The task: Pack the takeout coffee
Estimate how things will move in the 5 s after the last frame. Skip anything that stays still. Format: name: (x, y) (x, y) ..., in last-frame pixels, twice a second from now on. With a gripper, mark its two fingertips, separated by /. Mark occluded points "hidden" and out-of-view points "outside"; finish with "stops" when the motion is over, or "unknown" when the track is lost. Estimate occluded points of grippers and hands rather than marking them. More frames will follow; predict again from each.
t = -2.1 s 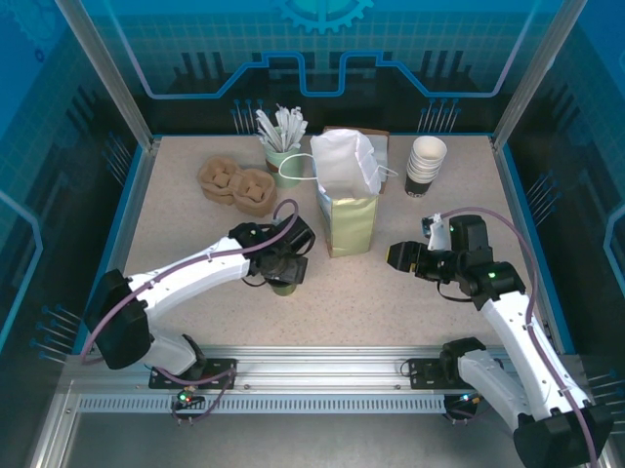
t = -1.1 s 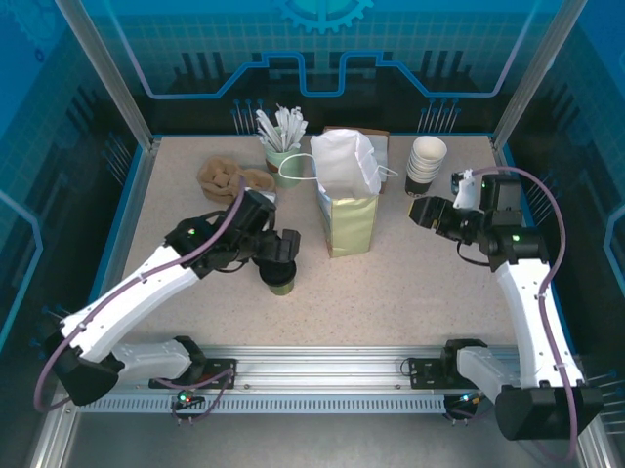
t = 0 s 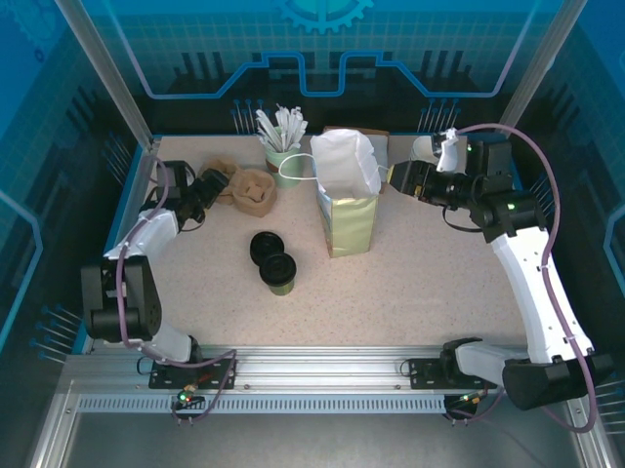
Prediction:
robot's left gripper: (208, 204)/(223, 182) (211, 197)/(224, 177) (213, 194)/(224, 175) (212, 187)/(223, 169) (209, 192)/(222, 171) (211, 193)/(222, 173) (212, 192)/(223, 173) (212, 186)/(222, 168) (215, 181)/(220, 169) (217, 180)/(219, 174) (216, 172)/(216, 171)

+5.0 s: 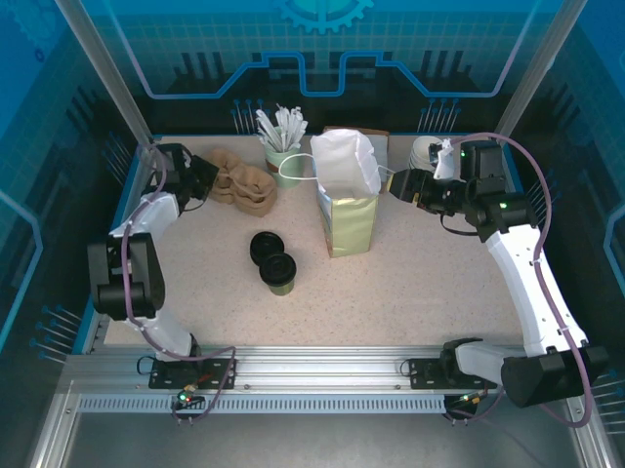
brown pulp cup carrier: (240, 173) (219, 132) (275, 142) (310, 167) (313, 165) (316, 163) (320, 172) (324, 181) (327, 190) stops
robot's left gripper: (216, 172)/(216, 171) (195, 133)/(195, 133) (248, 134)/(249, 133) (282, 149)/(282, 149) (289, 145)/(289, 145) (291, 146)/(292, 146) (290, 151)/(299, 155) (306, 167)/(320, 190) (318, 176)/(328, 205) (321, 181)/(327, 201) (324, 185)/(329, 201)
robot's right gripper: (389, 185)/(404, 191) (391, 182)/(405, 187) (371, 182)/(382, 178) (356, 198)/(364, 188) (351, 197)/(356, 190) (350, 192)/(350, 192) (362, 190)/(362, 190) (358, 198)/(358, 198) (349, 209)/(349, 209) stops

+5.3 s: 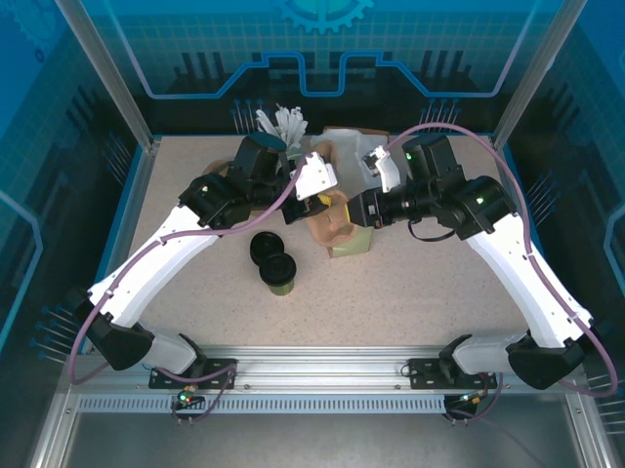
brown pulp cup carrier: (327, 193) (322, 193) (317, 192) (315, 192) (317, 191) (323, 193) (336, 204) (344, 214) (347, 221) (351, 228) (352, 230)
green paper bag with white handles: (347, 192) (347, 192) (347, 192) (347, 192) (349, 194) (363, 210) (371, 233) (371, 243) (368, 243) (365, 243) (360, 245)
robot's left gripper: (325, 186)/(329, 200) (320, 183)/(325, 196) (311, 184)/(317, 197) (311, 184)/(317, 197) (311, 184)/(317, 196) (315, 182)/(321, 193) (332, 192)/(337, 202) (346, 210)/(349, 219) (349, 226)/(352, 234) stops
robot's right gripper: (346, 212)/(352, 210) (383, 166)/(394, 164) (368, 155)/(383, 152) (367, 164)/(382, 161) (371, 167)/(371, 167) (380, 177)/(380, 177) (390, 213)/(390, 213) (387, 215)/(387, 215) (385, 215)/(385, 215) (381, 218)/(381, 218) (378, 220)/(378, 220)

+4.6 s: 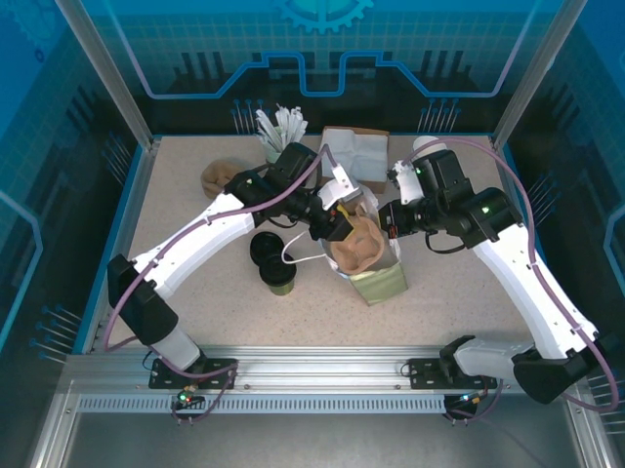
brown pulp cup carrier: (352, 228) (352, 230) (352, 234) (353, 235) (356, 237) (361, 238) (366, 241) (370, 243) (372, 244) (378, 243) (381, 243)
green paper bag with white handles: (364, 244) (359, 245) (359, 245) (361, 245) (363, 246) (366, 247) (369, 247) (371, 248) (373, 249) (379, 249) (382, 247)
robot's left gripper: (351, 225)/(354, 232) (349, 225)/(353, 232) (348, 230)/(352, 238) (351, 230)/(355, 239) (353, 233)/(356, 242) (357, 239)/(359, 247) (364, 243)/(366, 251) (366, 248)/(367, 256) (371, 251)/(372, 260) (372, 243)/(375, 266) (371, 225)/(374, 260)
robot's right gripper: (381, 219)/(381, 219) (377, 219)/(377, 219) (373, 221)/(373, 221) (377, 221)/(377, 221) (380, 224)/(380, 224) (395, 224)/(395, 224) (399, 226)/(399, 226) (401, 226)/(401, 226) (403, 228)/(403, 228) (406, 228)/(406, 228) (409, 225)/(409, 225)

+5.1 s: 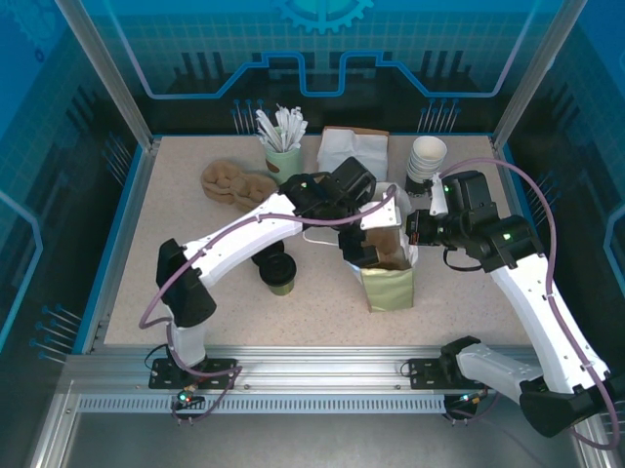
brown pulp cup carrier: (381, 243) (381, 252) (382, 256) (382, 256) (386, 255) (400, 249) (382, 248) (377, 250) (372, 252) (367, 254) (368, 257)
green paper bag with white handles: (382, 247) (393, 245) (396, 244) (396, 244) (400, 242) (395, 244) (387, 243) (380, 247) (374, 252) (367, 256) (367, 258)
robot's left gripper: (372, 220)/(376, 257) (365, 190)/(380, 229) (340, 193)/(362, 229) (330, 203)/(352, 236) (330, 202)/(353, 235) (330, 196)/(354, 230) (349, 209)/(368, 230) (367, 225)/(383, 233) (364, 249)/(375, 254) (362, 254)/(374, 260) (371, 251)/(385, 259)
robot's right gripper: (409, 225)/(409, 225) (412, 221)/(417, 222) (425, 195)/(446, 196) (406, 200)/(423, 200) (413, 202)/(414, 202) (419, 204)/(419, 204) (415, 205)/(415, 205) (407, 213)/(408, 213) (407, 219)/(407, 220) (405, 228)/(405, 228) (406, 229)/(406, 229)

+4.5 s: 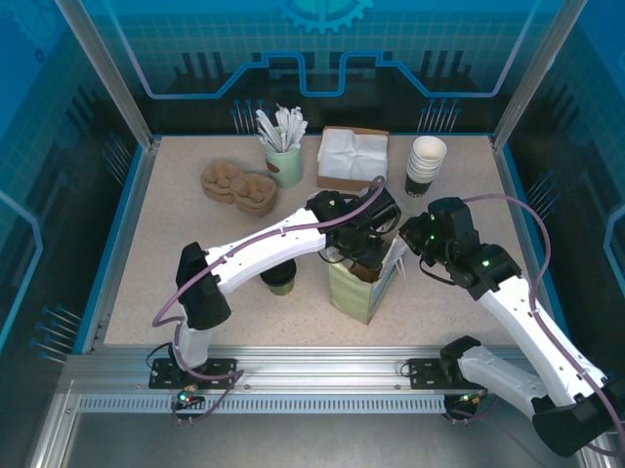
robot's left gripper: (362, 254)/(374, 260) (371, 251)/(385, 259) (367, 252)/(377, 258) (364, 258)/(374, 263) (352, 264)/(362, 270) (348, 269)/(359, 274) (349, 259)/(360, 264) (350, 262)/(360, 266) (350, 267)/(359, 271) (351, 270)/(360, 274) (348, 263)/(359, 268)
robot's right gripper: (405, 228)/(405, 228) (405, 229)/(406, 229) (406, 232)/(406, 232) (405, 232)/(405, 232) (404, 232)/(404, 232) (402, 230)/(402, 230) (400, 224)/(401, 224) (393, 223)/(394, 223) stops

